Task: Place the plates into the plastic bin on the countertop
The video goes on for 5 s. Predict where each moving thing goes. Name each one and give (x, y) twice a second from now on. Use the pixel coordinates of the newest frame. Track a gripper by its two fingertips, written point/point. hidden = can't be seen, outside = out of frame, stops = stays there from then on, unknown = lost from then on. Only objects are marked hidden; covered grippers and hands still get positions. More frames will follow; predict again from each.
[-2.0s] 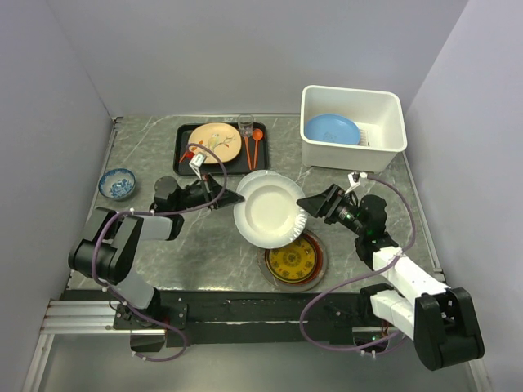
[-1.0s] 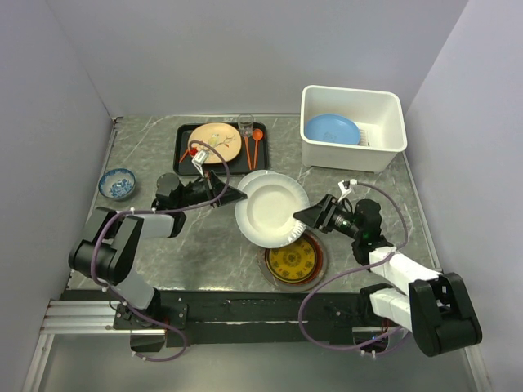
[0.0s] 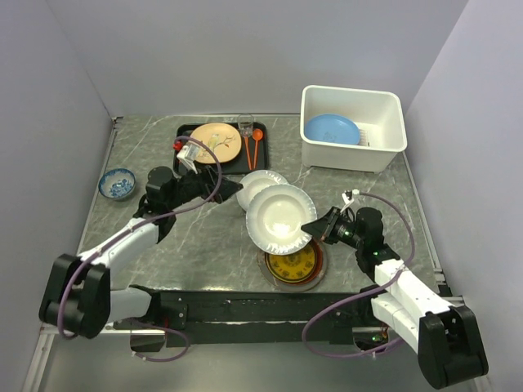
large white plate: (281, 219) (281, 217) (286, 207) (291, 174) (304, 145) (327, 123) (332, 117) (337, 112) (340, 107) (342, 109) (345, 109)
robot's left gripper: (228, 180)/(242, 185) (217, 185)/(235, 186) (220, 191)/(238, 192) (216, 189)/(236, 192) (214, 195)/(234, 197) (218, 199)/(237, 201) (219, 199)/(237, 202) (219, 199)/(237, 202) (219, 201)/(238, 204) stops
robot's right gripper: (303, 226)/(303, 226) (302, 224)/(303, 224) (307, 215)/(308, 215) (306, 187)/(306, 187) (327, 155)/(327, 156) (346, 137)/(347, 137) (349, 134)/(350, 135) (352, 128)/(353, 128) (355, 123)/(356, 123) stops

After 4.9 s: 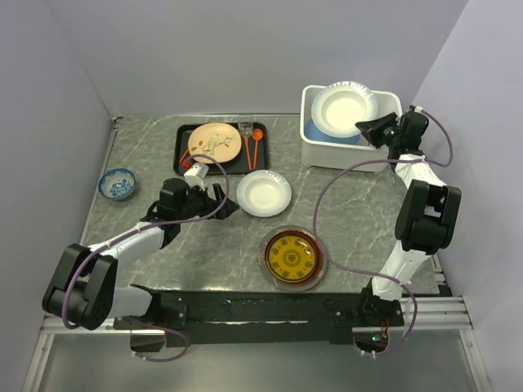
large white plate: (345, 109) (346, 107) (347, 105) (344, 107) (341, 118) (338, 121) (336, 125) stops
robot's left gripper: (219, 204)/(238, 206) (220, 207)/(238, 208) (220, 207)/(238, 208) (220, 207)/(239, 208) (220, 207)/(239, 208) (221, 206)/(239, 208) (221, 206)/(239, 207) (221, 205)/(239, 207) (223, 208)/(242, 208) (233, 207)/(249, 205) (241, 203)/(253, 199)
robot's right gripper: (358, 124)/(358, 125) (362, 116)/(362, 116) (361, 118)/(361, 118) (358, 119)/(359, 119) (357, 127)/(357, 127) (359, 129)/(361, 132) (361, 124)/(368, 135) (370, 112)/(379, 125) (342, 103)/(352, 113) (307, 152)/(317, 158) (306, 176)/(315, 181)

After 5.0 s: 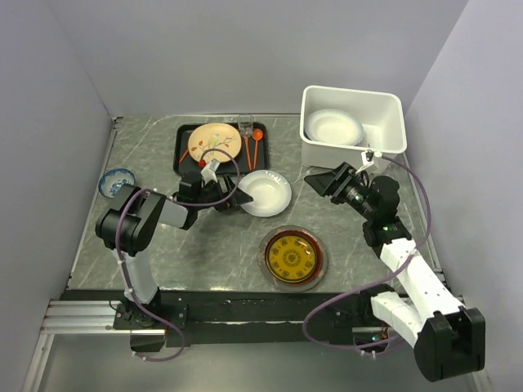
small white plate: (264, 194) (263, 194) (262, 194) (268, 191) (272, 190) (275, 195) (279, 199) (283, 201) (283, 205) (293, 198) (307, 176)
robot's left gripper: (241, 203)/(252, 198) (251, 199)/(251, 199) (248, 198)/(248, 198) (246, 192)/(246, 192) (254, 198)/(254, 198) (252, 198)/(252, 198) (247, 197)/(257, 197) (232, 196)/(250, 193) (214, 195)/(237, 192) (221, 201)/(243, 198) (224, 201)/(245, 198)
robot's right gripper: (306, 177)/(316, 181) (308, 184)/(317, 189) (304, 186)/(313, 193) (303, 190)/(313, 197) (295, 196)/(306, 203) (287, 203)/(288, 204) (292, 207)/(292, 208) (300, 210)/(301, 210) (298, 214)/(299, 215) (307, 209)/(308, 209) (323, 189)/(324, 189)

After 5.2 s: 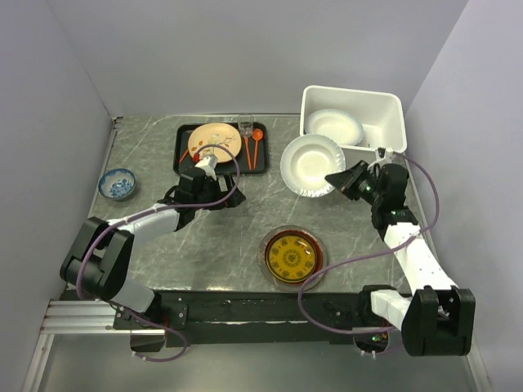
small white plate: (313, 166) (321, 148) (330, 132) (335, 119) (337, 112) (340, 107) (342, 110) (343, 112) (343, 114) (339, 121) (336, 126)
robot's right gripper: (327, 177)/(328, 178) (334, 166)/(334, 167) (343, 141)/(344, 142) (349, 131)/(349, 132) (350, 124)/(351, 125) (351, 120)/(352, 121) (352, 122)/(353, 123) (354, 124)/(354, 126) (352, 128)/(353, 130) (350, 131)/(351, 132) (348, 129)/(351, 135)

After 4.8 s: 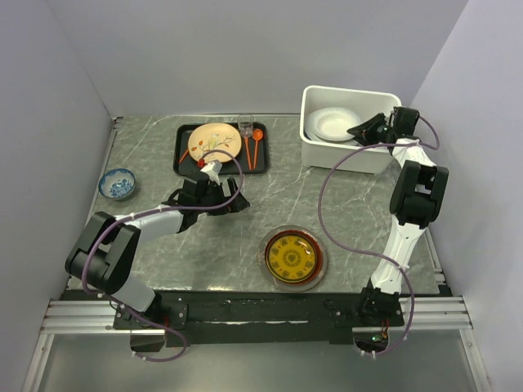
yellow patterned plate: (291, 258) (291, 258) (291, 258) (291, 258) (291, 258) (291, 258) (291, 258) (292, 257) (289, 253) (282, 243) (284, 242)
dark red plate: (293, 257) (293, 257) (293, 257) (293, 257) (293, 257) (293, 257) (293, 257) (295, 257) (291, 253) (285, 247) (288, 246)
robot's left gripper: (229, 207)/(249, 204) (227, 209)/(247, 206) (225, 209)/(246, 206) (228, 211)/(248, 208) (242, 220)/(258, 222) (266, 231)/(276, 236) (269, 242)/(277, 246) (272, 243)/(275, 245) (270, 236)/(273, 237) (261, 228)/(263, 229) (265, 228)/(267, 228)
robot's right gripper: (348, 131)/(350, 135) (353, 127)/(359, 139) (367, 104)/(378, 119) (350, 117)/(362, 131) (312, 174)/(325, 184) (315, 195)/(329, 204) (316, 201)/(331, 210) (315, 203)/(331, 212) (313, 206)/(328, 214) (310, 218)/(319, 223) (304, 228)/(308, 230)

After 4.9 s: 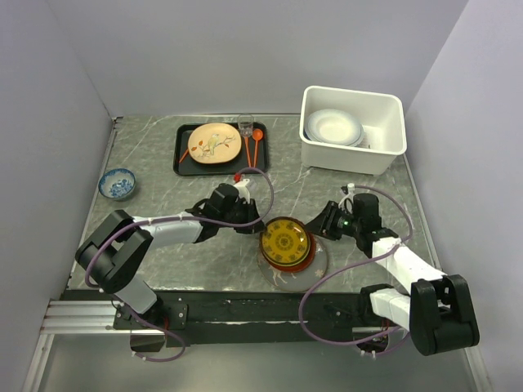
yellow patterned plate: (284, 242) (284, 241) (284, 240) (284, 239) (288, 238) (283, 237) (286, 233) (288, 228) (290, 206) (299, 179) (309, 152)
robot's left gripper: (265, 228)/(266, 228) (264, 228)/(266, 228) (264, 228)/(266, 228) (266, 227)/(267, 227) (269, 225)/(270, 225) (260, 224)/(270, 224) (253, 221)/(271, 222) (249, 213)/(269, 214) (240, 214)/(260, 215) (243, 215)/(263, 218) (246, 218)/(265, 221)
robot's right gripper: (304, 227)/(308, 229) (304, 230)/(306, 231) (302, 231)/(307, 234) (300, 231)/(305, 234) (300, 233)/(302, 234) (298, 232)/(298, 232) (299, 231)/(300, 231) (304, 226)/(304, 226) (301, 202)/(301, 202) (306, 180)/(307, 181) (325, 146)/(326, 146)

